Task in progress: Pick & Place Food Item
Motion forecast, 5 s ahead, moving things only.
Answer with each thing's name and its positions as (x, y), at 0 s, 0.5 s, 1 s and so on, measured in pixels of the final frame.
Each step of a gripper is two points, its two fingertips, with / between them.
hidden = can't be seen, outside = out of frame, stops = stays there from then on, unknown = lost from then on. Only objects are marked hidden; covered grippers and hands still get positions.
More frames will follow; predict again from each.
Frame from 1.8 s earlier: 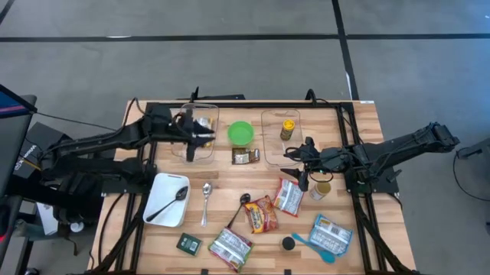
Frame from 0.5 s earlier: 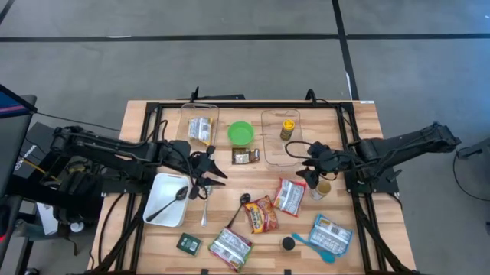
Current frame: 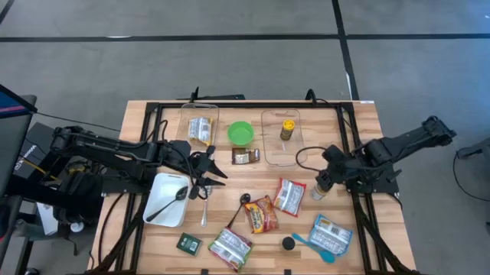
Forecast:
robot's right gripper: (317, 179)/(325, 171) (322, 188)/(332, 180) (323, 192)/(331, 183) (323, 192)/(331, 182) (323, 192)/(332, 183) (325, 189)/(334, 180) (325, 190)/(334, 181) (325, 190)/(334, 181) (324, 191)/(332, 182) stops

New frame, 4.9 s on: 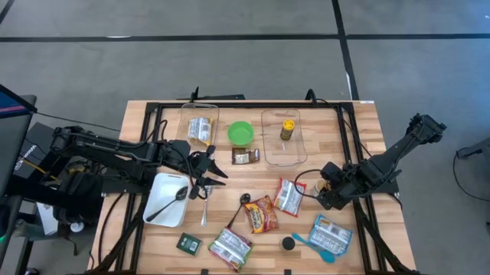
tan-topped cylindrical can: (320, 190) (320, 190) (320, 190) (320, 190) (320, 190) (320, 190) (320, 190) (319, 190) (318, 188) (316, 187) (309, 171)
robot's right gripper: (320, 193)/(329, 184) (319, 194)/(330, 178) (319, 194)/(330, 179) (316, 197)/(327, 182) (315, 198)/(326, 183) (314, 196)/(325, 181) (314, 194)/(325, 180) (314, 193)/(323, 183) (314, 193)/(322, 183) (314, 195)/(322, 184) (303, 179)/(309, 165)

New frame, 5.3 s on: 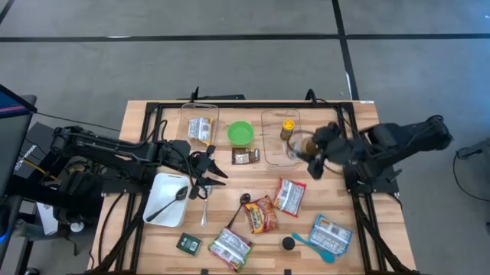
tan-topped cylindrical can: (302, 148) (303, 131) (297, 134) (293, 138) (289, 144) stops
robot's right gripper: (298, 154)/(305, 140) (299, 135)/(308, 124) (292, 138)/(301, 128) (289, 140)/(297, 130) (284, 148)/(291, 138) (283, 149)/(290, 140) (282, 150)/(290, 139) (284, 150)/(292, 140) (283, 151)/(292, 139) (283, 151)/(293, 138) (288, 152)/(298, 139)

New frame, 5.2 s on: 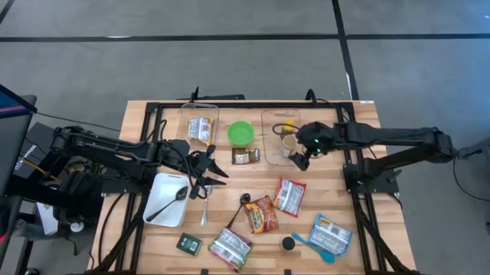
robot's right gripper: (289, 158)/(297, 143) (289, 167)/(298, 150) (286, 169)/(297, 152) (290, 167)/(300, 151) (292, 166)/(297, 158) (305, 175)/(307, 170) (310, 184)/(313, 179) (309, 189)/(316, 178) (310, 188)/(315, 179) (314, 193)/(316, 185) (302, 201)/(300, 193)

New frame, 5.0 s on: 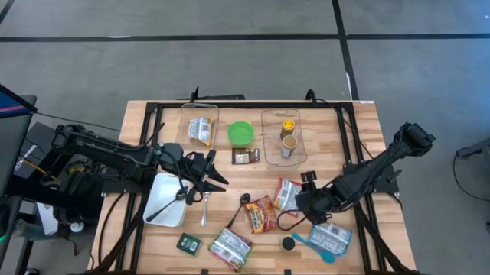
red and white snack bag: (289, 197) (289, 197) (289, 197) (289, 197) (289, 196) (289, 196) (289, 196) (289, 196) (290, 196) (285, 197) (283, 188)
robot's right gripper: (302, 201)/(300, 193) (301, 194)/(299, 185) (306, 194)/(304, 185) (304, 189)/(304, 181) (300, 195)/(299, 187) (299, 197)/(300, 190) (299, 198)/(300, 191) (299, 197)/(299, 192) (299, 194)/(299, 194) (295, 193)/(295, 193) (294, 186)/(294, 186)

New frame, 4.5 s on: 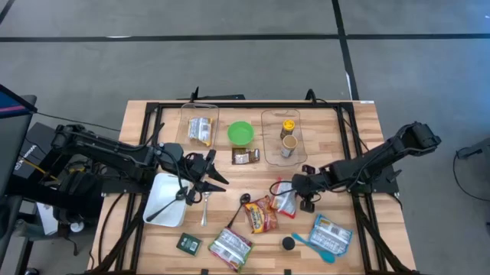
red and white snack bag: (285, 197) (283, 188) (279, 181) (272, 179) (265, 177) (260, 176) (255, 173) stops
robot's left gripper: (229, 184)/(226, 191) (229, 184)/(226, 191) (230, 181)/(228, 187) (233, 171)/(233, 177) (240, 171)/(240, 177) (242, 172)/(242, 178) (238, 175)/(237, 180) (235, 175)/(235, 181) (238, 170)/(238, 181) (245, 167)/(245, 178) (245, 165)/(246, 173)
robot's right gripper: (295, 193)/(295, 193) (294, 186)/(294, 186) (288, 172)/(288, 172) (287, 162)/(287, 162) (274, 165)/(274, 165) (269, 167)/(269, 167) (262, 164)/(262, 164) stops

